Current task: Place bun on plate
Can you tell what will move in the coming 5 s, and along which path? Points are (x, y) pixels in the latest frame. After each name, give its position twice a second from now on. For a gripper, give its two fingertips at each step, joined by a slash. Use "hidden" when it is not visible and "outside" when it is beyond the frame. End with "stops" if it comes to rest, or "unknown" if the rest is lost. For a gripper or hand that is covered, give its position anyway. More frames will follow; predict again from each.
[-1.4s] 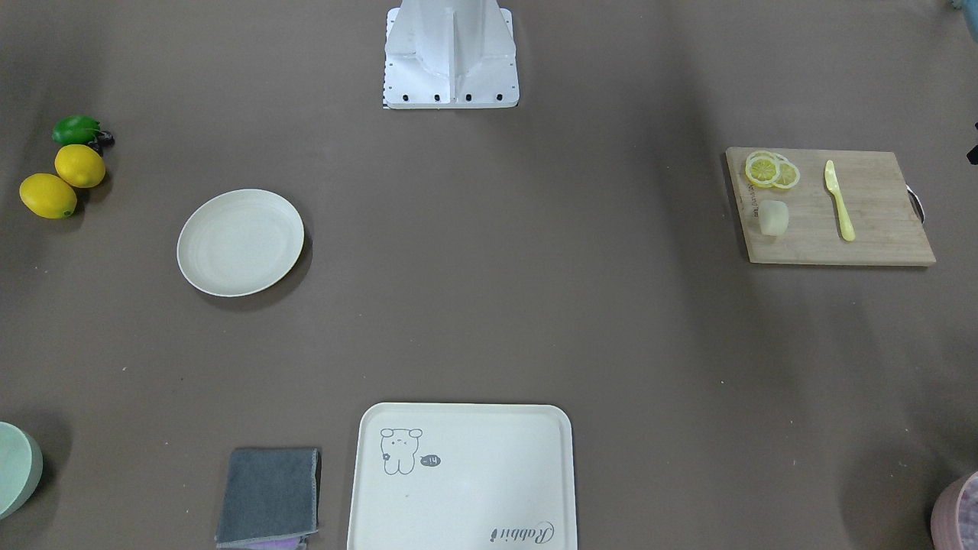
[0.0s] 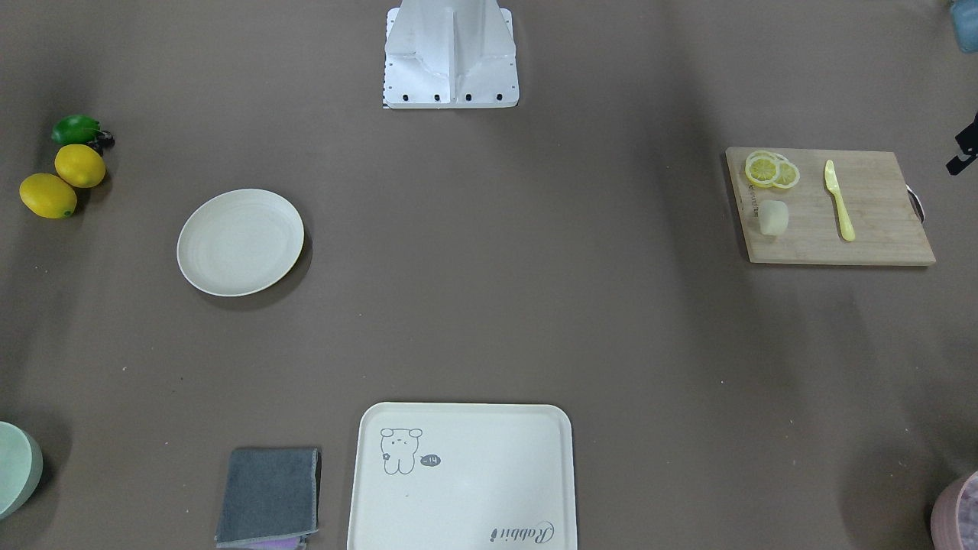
round white plate: (240, 243) (240, 243) (240, 243) (240, 243) (243, 244) (319, 243) (381, 236) (404, 229) (428, 221) (438, 219) (438, 220)
robot's left gripper: outside/(951, 172) outside/(945, 173) outside/(939, 174) outside/(939, 173) outside/(939, 174) (968, 196)/(916, 191) (880, 217)/(832, 216) (803, 224)/(758, 224) (786, 221)/(744, 220) (777, 220)/(753, 220) (760, 210)/(755, 210)
robot's right gripper: outside (133, 224)/(84, 238) (185, 238)/(154, 246) (200, 252)/(172, 257) (198, 256)/(193, 257) (276, 254)/(273, 254) (358, 229)/(356, 230) (379, 223)/(377, 223) (386, 220)/(384, 220) (408, 216)/(378, 221) (416, 209)/(370, 216)

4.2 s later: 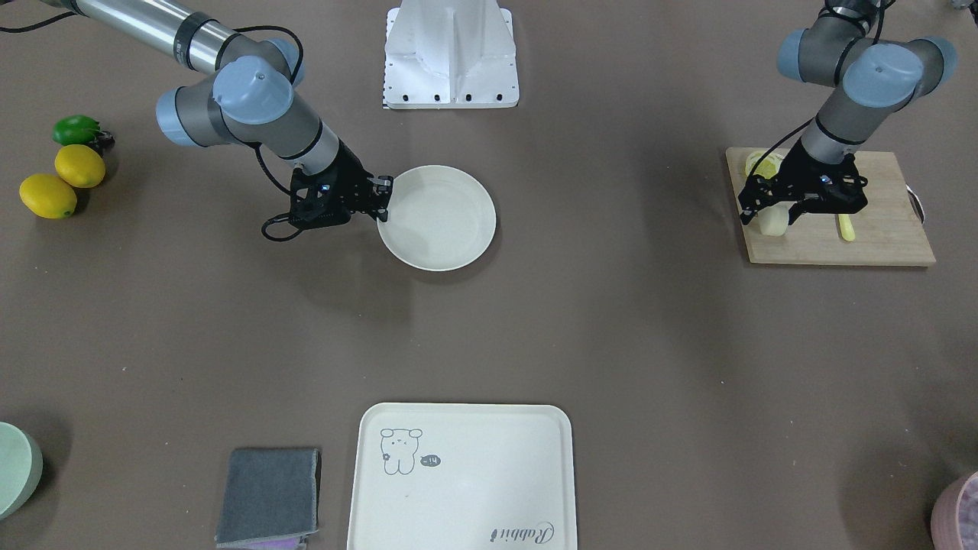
small pale bun: (773, 218) (773, 217) (751, 214) (673, 207) (572, 197) (470, 187) (454, 195) (444, 202) stops
robot's left gripper: (783, 220)/(747, 220) (771, 218)/(760, 218) (742, 210)/(737, 209) (669, 213)/(665, 213) (532, 198)/(528, 198) (469, 189)/(461, 189) (457, 194)/(437, 194) (454, 202)/(435, 203) (454, 202)/(427, 202) (495, 194)/(441, 191) (659, 212)/(598, 206)
robot's right gripper: (394, 219)/(383, 221) (415, 212)/(372, 218) (404, 212)/(359, 219) (300, 240)/(253, 245) (206, 246)/(157, 254) (126, 244)/(75, 253) (92, 239)/(40, 248) (62, 237)/(10, 246) (52, 233)/(0, 242) (42, 235)/outside outside

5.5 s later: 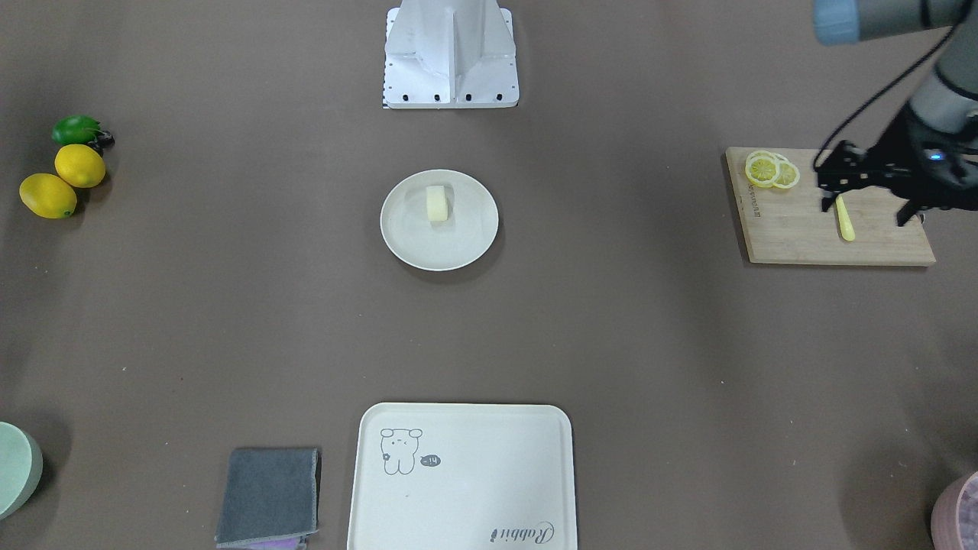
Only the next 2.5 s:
robot's left gripper: (890, 223)/(821, 209) outside/(973, 196) outside stops

